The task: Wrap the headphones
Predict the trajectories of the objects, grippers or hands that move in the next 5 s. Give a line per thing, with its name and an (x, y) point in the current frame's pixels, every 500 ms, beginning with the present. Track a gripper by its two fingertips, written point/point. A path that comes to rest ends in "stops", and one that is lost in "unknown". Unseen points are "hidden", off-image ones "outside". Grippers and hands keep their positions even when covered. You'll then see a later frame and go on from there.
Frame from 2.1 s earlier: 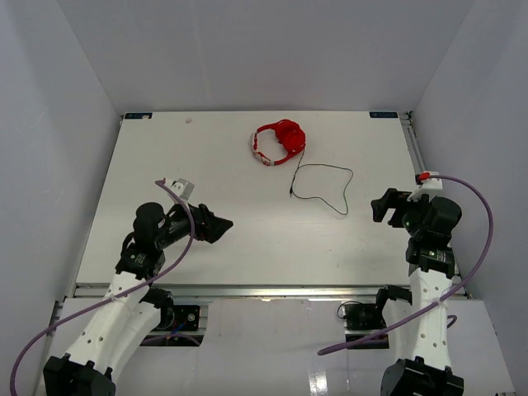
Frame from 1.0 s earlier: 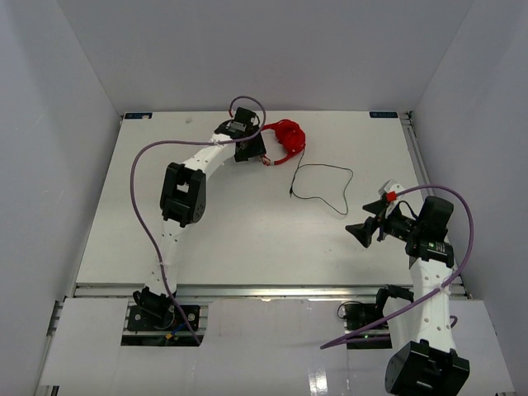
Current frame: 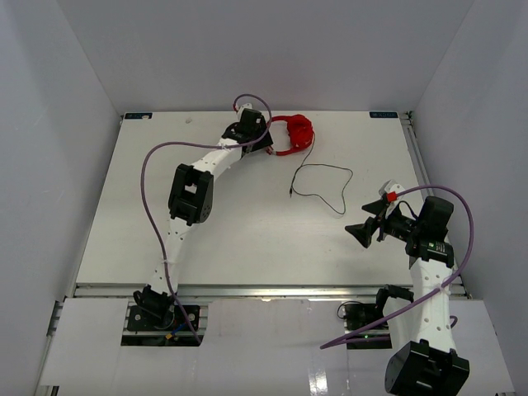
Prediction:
red headphones: (289, 134) (284, 139) (273, 175) (273, 175) (273, 175) (273, 175) (272, 184) (270, 177) (269, 176) (267, 166) (263, 139)
black headphone cable: (322, 178) (322, 181) (325, 206) (325, 206) (325, 206) (325, 206) (327, 210) (327, 203) (327, 202) (323, 193) (314, 181)
robot's left gripper: (253, 146)/(268, 141) (259, 149)/(262, 148) (235, 183)/(249, 181) (240, 164)/(259, 162) (238, 174)/(254, 173) (241, 175)/(250, 175) (245, 181)/(245, 181) (242, 177)/(242, 177) (242, 182)/(242, 182) (240, 176)/(240, 176) (241, 149)/(241, 149)
robot's right gripper: (345, 226)/(362, 207) (346, 226)/(362, 207) (346, 225)/(363, 206) (346, 225)/(363, 206) (346, 225)/(362, 206) (346, 225)/(363, 206) (346, 228)/(362, 207) (326, 225)/(337, 203) (309, 225)/(310, 198) (299, 239)/(298, 215) (303, 242)/(302, 233)

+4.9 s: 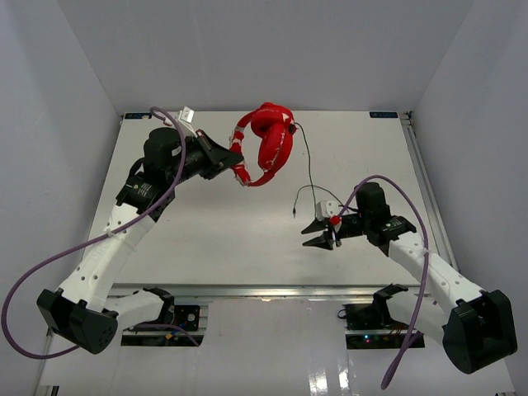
red headphones: (264, 144) (260, 122) (275, 123) (310, 178) (315, 211) (317, 211) (328, 185) (322, 136) (302, 112) (270, 106) (310, 156)
black headphone cable: (315, 182) (311, 174) (313, 175) (318, 196) (328, 205) (327, 207) (333, 192) (329, 172) (320, 164) (308, 152) (327, 170)
robot's left gripper: (241, 156)/(241, 156) (237, 136)/(237, 136) (253, 132)/(253, 132) (283, 177)/(283, 177) (286, 201)/(286, 201) (289, 200)/(289, 200) (299, 172)/(299, 172) (283, 122)/(283, 122) (267, 114)/(267, 114) (234, 121)/(234, 121) (271, 159)/(271, 159)
robot's right gripper: (302, 243)/(300, 233) (307, 235)/(307, 234) (323, 203)/(323, 202) (343, 181)/(343, 180) (347, 178)/(347, 177) (331, 192)/(332, 191) (313, 206)/(314, 199) (313, 228)/(314, 222) (314, 223)/(314, 222) (331, 202)/(331, 201) (339, 203)/(339, 202)

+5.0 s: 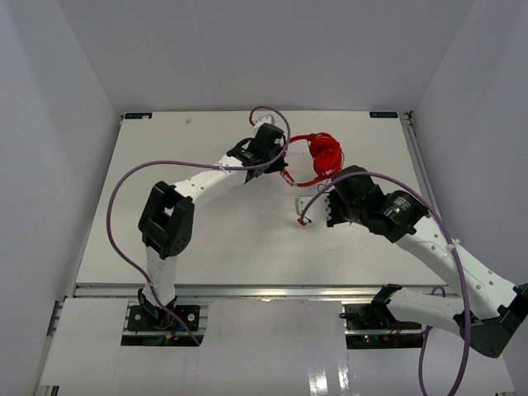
red headphones: (313, 159) (320, 189) (322, 218) (318, 224) (320, 206) (317, 183) (304, 169) (285, 186) (286, 190) (300, 187) (305, 189)
black headphone cable: (328, 172) (335, 197) (339, 226) (335, 228) (333, 210) (328, 187) (314, 172) (295, 182) (300, 186) (313, 183) (319, 187)
robot's left gripper: (283, 164)/(283, 164) (299, 202)/(299, 202) (296, 207)/(296, 207) (291, 209)/(291, 209) (291, 189)/(291, 189) (281, 166)/(281, 166) (268, 164)/(268, 164) (252, 192)/(252, 192) (254, 201)/(254, 201) (274, 195)/(274, 195) (270, 197)/(289, 191)
robot's right gripper: (341, 198)/(341, 198) (348, 187)/(348, 186) (348, 191)/(348, 188) (336, 198)/(337, 195) (312, 211)/(313, 203) (310, 218)/(310, 210) (311, 211)/(311, 210) (306, 221)/(306, 221) (302, 230)/(302, 230) (310, 227)/(311, 227) (327, 220)/(333, 221)

